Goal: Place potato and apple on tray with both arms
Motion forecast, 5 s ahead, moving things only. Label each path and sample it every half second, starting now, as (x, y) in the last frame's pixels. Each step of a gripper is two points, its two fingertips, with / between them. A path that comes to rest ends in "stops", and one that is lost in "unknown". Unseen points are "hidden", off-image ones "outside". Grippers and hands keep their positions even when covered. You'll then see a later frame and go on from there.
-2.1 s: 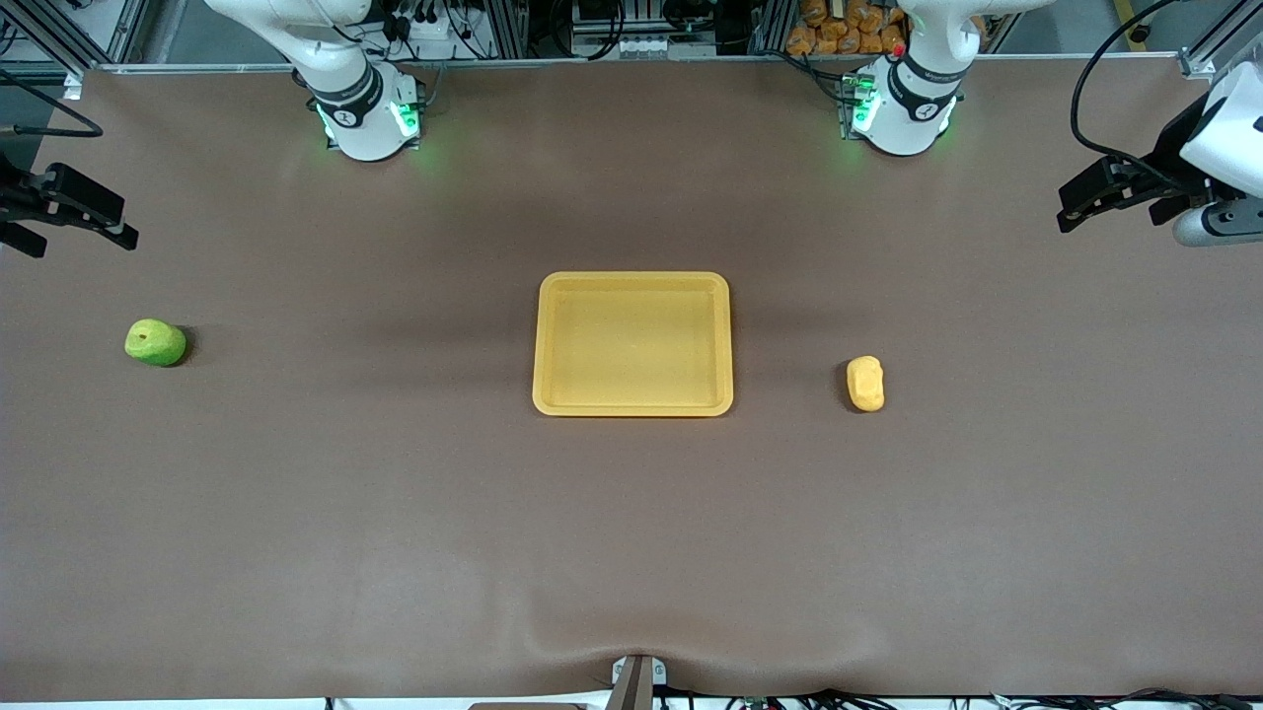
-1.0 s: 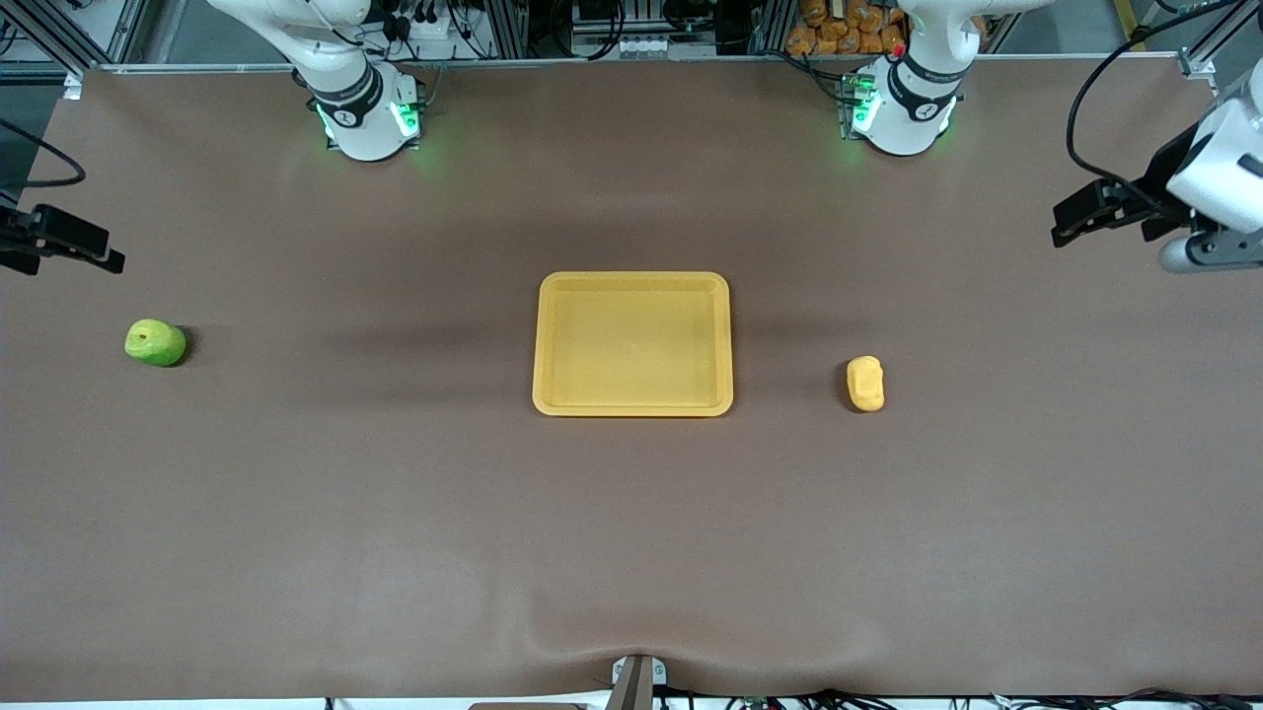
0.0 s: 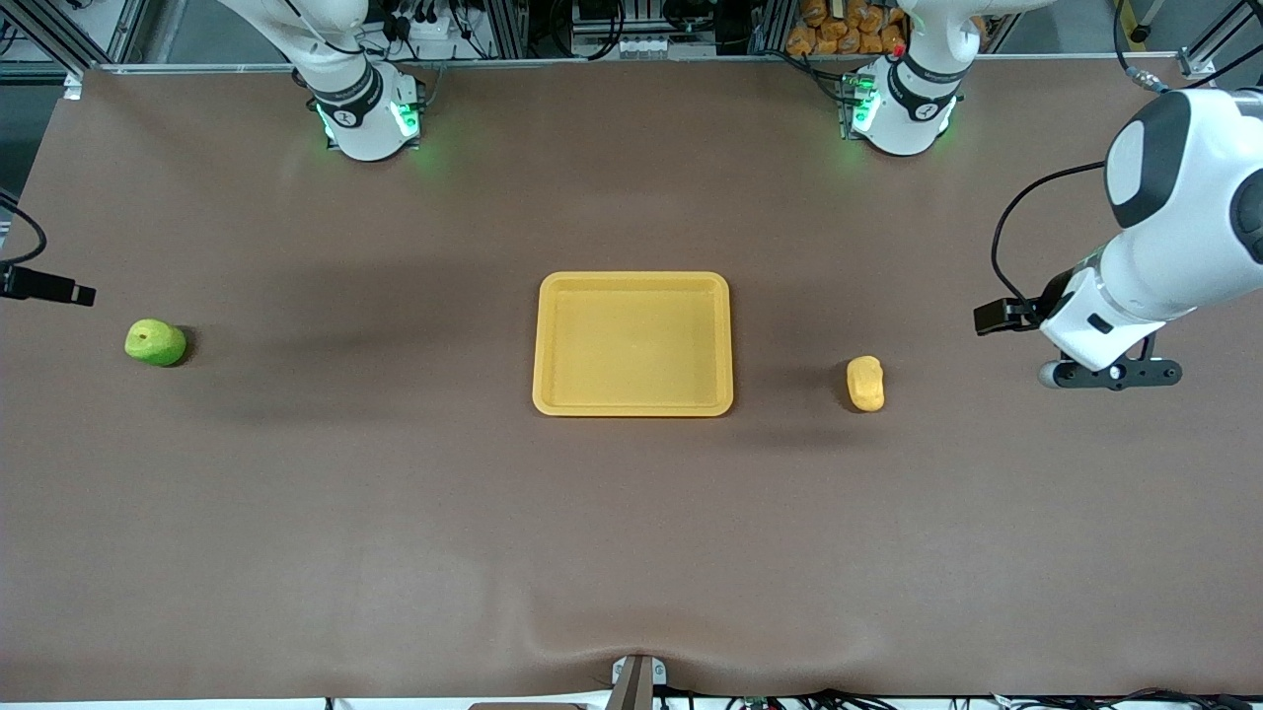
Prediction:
yellow potato: (864, 383) (864, 383) (864, 383) (864, 383) (864, 383) (864, 383) (864, 383) (862, 383) (841, 384) (793, 389) hidden
robot's left gripper: (987, 333)/(1057, 330) (940, 346)/(1006, 341) (920, 359)/(982, 356) (909, 361)/(970, 359) (895, 365)/(953, 360) (880, 373)/(935, 369) (864, 378)/(917, 374) (845, 387)/(895, 384) (835, 386)/(864, 385) (773, 392)/(803, 396) (696, 382)/(725, 390)
robot's right gripper: (26, 288)/(92, 298) (31, 300)/(94, 313) (37, 318)/(101, 330) (44, 330)/(104, 337) (43, 335)/(105, 340) (57, 337)/(115, 341) (79, 339)/(132, 342) (105, 338)/(155, 341) (123, 339)/(170, 342) stops

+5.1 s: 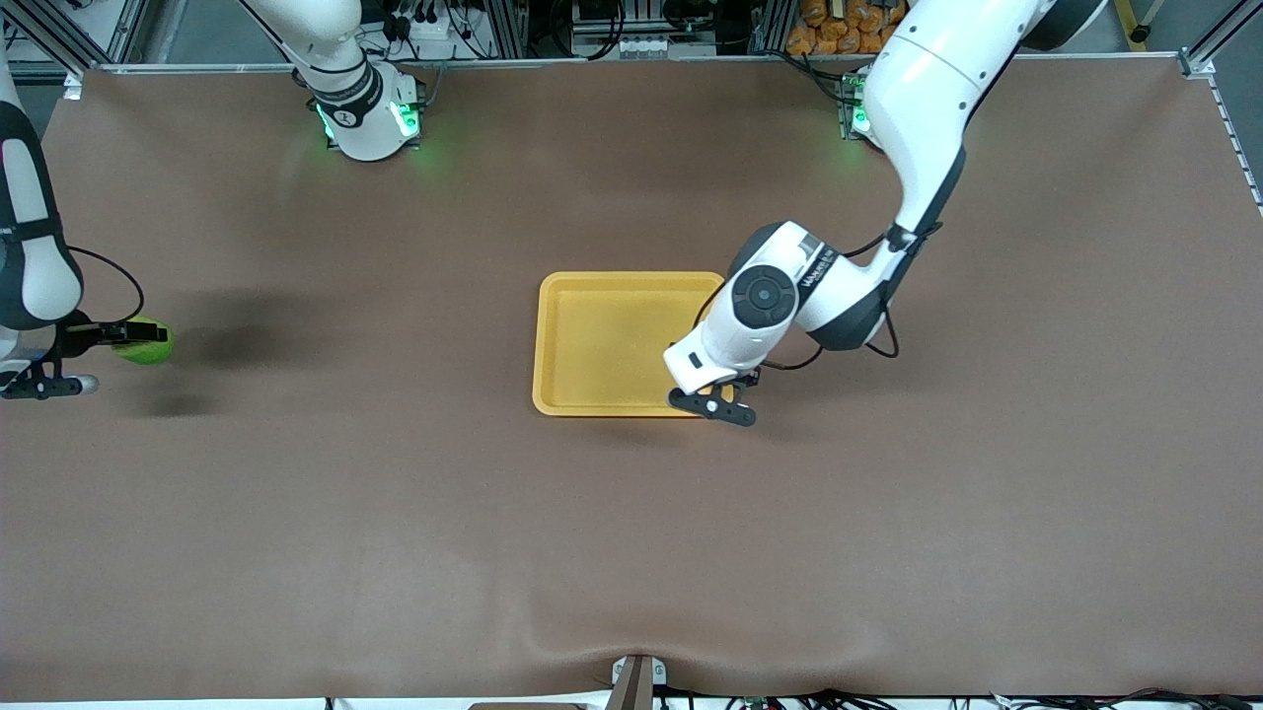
green apple: (142, 341) (131, 334) (132, 330) (160, 322) (195, 317) (255, 310) (321, 304) (388, 300) (465, 304) (517, 312) (559, 322)
robot's left gripper: (689, 379)/(718, 387) (677, 369)/(705, 373) (689, 359)/(717, 361) (676, 359)/(726, 360) (747, 386)/(807, 381) (932, 378)/(1003, 373) (1028, 328)/(1108, 318) (1052, 256)/(1139, 246) (1077, 216)/(1171, 209) (1085, 218)/(1176, 210) (1088, 219)/(1179, 211)
robot's right gripper: (119, 338)/(161, 335) (105, 332)/(152, 325) (104, 329)/(152, 319) (134, 322)/(184, 313) (166, 316)/(218, 308) (228, 308)/(282, 305) (297, 298)/(351, 301) (362, 291)/(417, 298) (450, 293)/(503, 305) (488, 299)/(538, 312) (538, 307)/(585, 322)

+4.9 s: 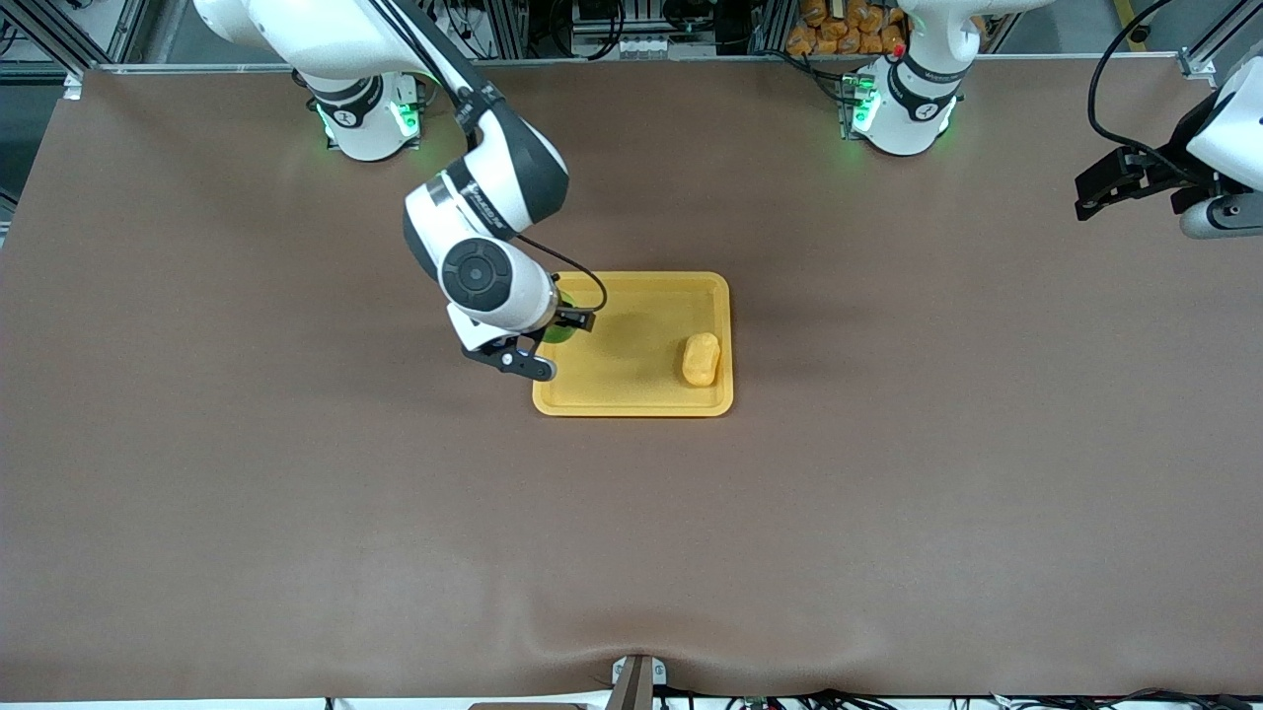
robot's right gripper: (530, 305)/(578, 320) (555, 318)/(599, 332) (559, 323)/(602, 336) (557, 323)/(599, 336) (552, 324)/(600, 340) (533, 316)/(583, 334) (511, 308)/(565, 328) (456, 309)/(514, 330) (407, 312)/(468, 333) (315, 298)/(377, 325) (225, 290)/(287, 318)

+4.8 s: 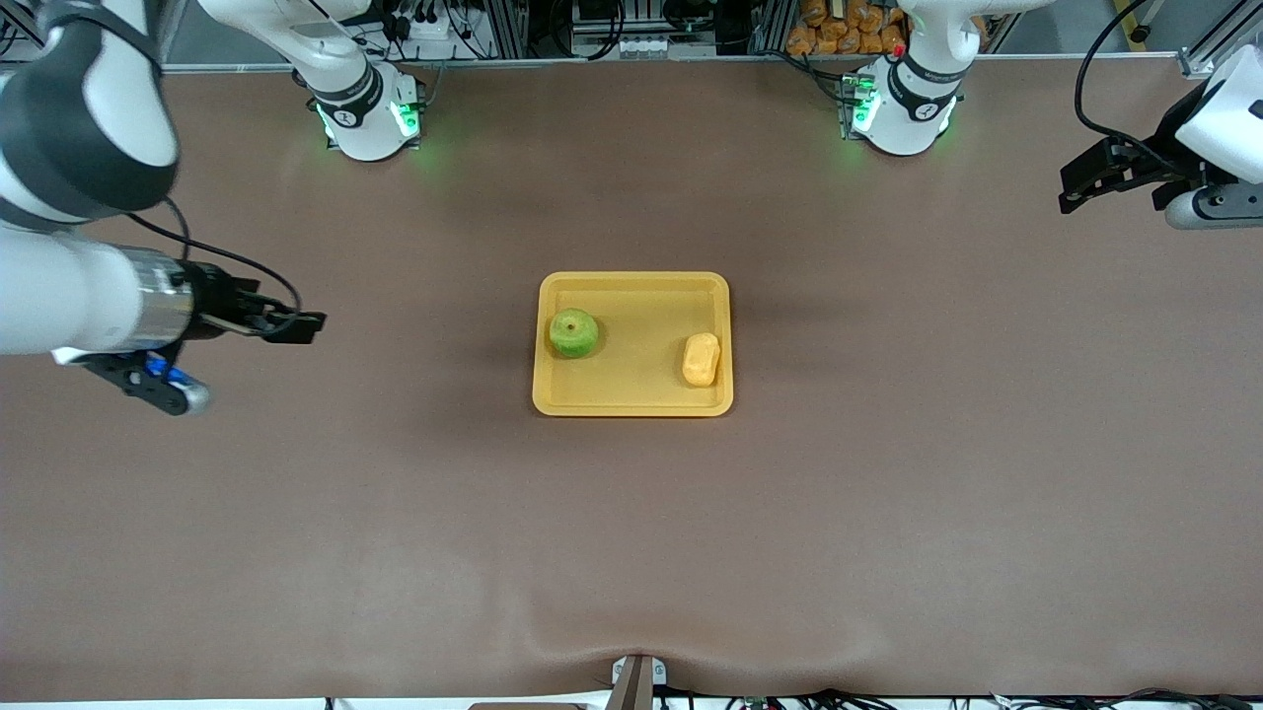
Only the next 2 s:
robot's right gripper: (258, 289)/(320, 319) (152, 294)/(221, 310) (85, 280)/(165, 286) (100, 272)/(179, 272) (67, 261)/(148, 251)

